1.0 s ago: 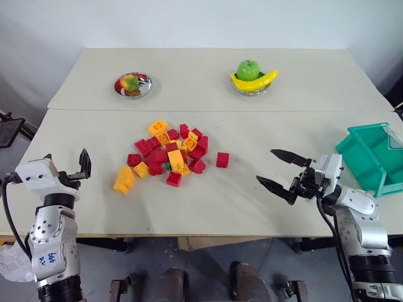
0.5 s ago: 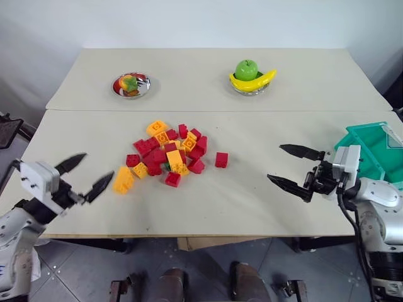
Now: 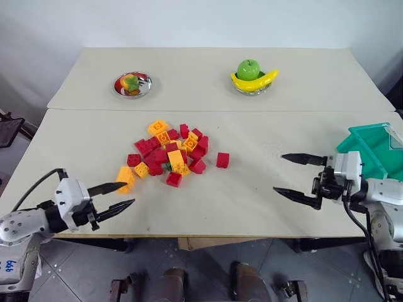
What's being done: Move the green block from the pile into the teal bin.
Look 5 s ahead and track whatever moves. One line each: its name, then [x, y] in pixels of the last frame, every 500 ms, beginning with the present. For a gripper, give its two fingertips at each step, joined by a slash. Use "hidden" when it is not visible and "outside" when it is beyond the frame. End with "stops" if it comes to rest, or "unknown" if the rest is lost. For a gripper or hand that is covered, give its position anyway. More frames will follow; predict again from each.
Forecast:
green block: [170, 164] [170, 164] [170, 160] [171, 160] [173, 160] [175, 160] [169, 159] [179, 161] [191, 164] stops
long yellow and red block stack: [174, 155] [174, 155] [176, 125] [182, 120] [184, 120] [185, 120] [178, 120] [181, 120] stops
red block: [174, 179] [174, 179] [174, 179] [175, 179] [177, 179] [179, 179] [174, 178] [182, 197] [194, 238] [200, 257] [206, 269]
red block: [155, 168] [155, 168] [155, 168] [158, 172] [161, 176] [165, 181] [160, 181] [162, 181] stops
small yellow block: [183, 170] [183, 170] [183, 170] [184, 170] [185, 169] [187, 169] [183, 169] [192, 168] [201, 171] stops
red block: [197, 166] [197, 166] [197, 166] [198, 166] [200, 166] [201, 166] [197, 166] [208, 169] [218, 174] stops
red block: [181, 156] [181, 156] [181, 156] [183, 156] [184, 156] [186, 156] [181, 156] [191, 155] [202, 157] stops
long red block: [200, 148] [200, 148] [200, 148] [202, 148] [203, 148] [205, 148] [199, 148] [208, 147] [218, 145] stops
small yellow block: [190, 144] [190, 144] [190, 144] [191, 144] [193, 144] [195, 143] [189, 144] [194, 136] [199, 125] stops
short yellow and red block stack: [195, 135] [195, 135] [195, 135] [196, 135] [198, 135] [200, 135] [194, 135] [205, 130] [217, 122] stops
left gripper: [128, 183]/[135, 199] [187, 180]/[189, 183] [161, 133]/[162, 135] [145, 142]/[151, 150] [129, 147]/[142, 162] [113, 153]/[132, 175] [160, 147]/[172, 168] [168, 150]/[175, 164] [174, 150]/[179, 159] [185, 153]/[189, 163] [195, 154]/[198, 165]
right gripper: [281, 156]/[273, 187] [283, 147]/[268, 176] [284, 143]/[267, 171] [280, 144]/[263, 172] [275, 146]/[260, 174] [270, 147]/[256, 177] [269, 152]/[256, 182] [269, 159]/[257, 190] [273, 161]/[260, 192] [276, 163]/[263, 193] [279, 164]/[265, 194]

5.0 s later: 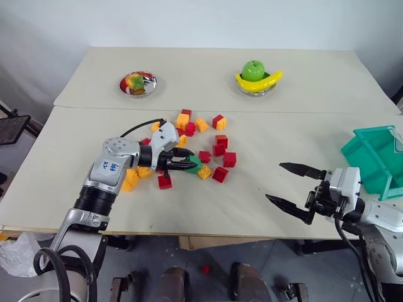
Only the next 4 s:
green block: [193, 165] [230, 153] [257, 158] [258, 164] [258, 167] [260, 167] [263, 165] hidden hidden
left gripper: [195, 154]/[198, 165] [233, 141]/[235, 154] [247, 138]/[249, 157] [225, 131]/[228, 157] [182, 139]/[186, 169] [167, 154]/[175, 184] [176, 154]/[185, 185] [206, 146]/[214, 177] [217, 142]/[225, 173]
right gripper: [279, 164]/[265, 194] [309, 168]/[289, 196] [346, 178]/[319, 203] [363, 190]/[333, 214] [337, 183]/[315, 205] [283, 163]/[270, 182] [261, 157]/[253, 171] outside outside

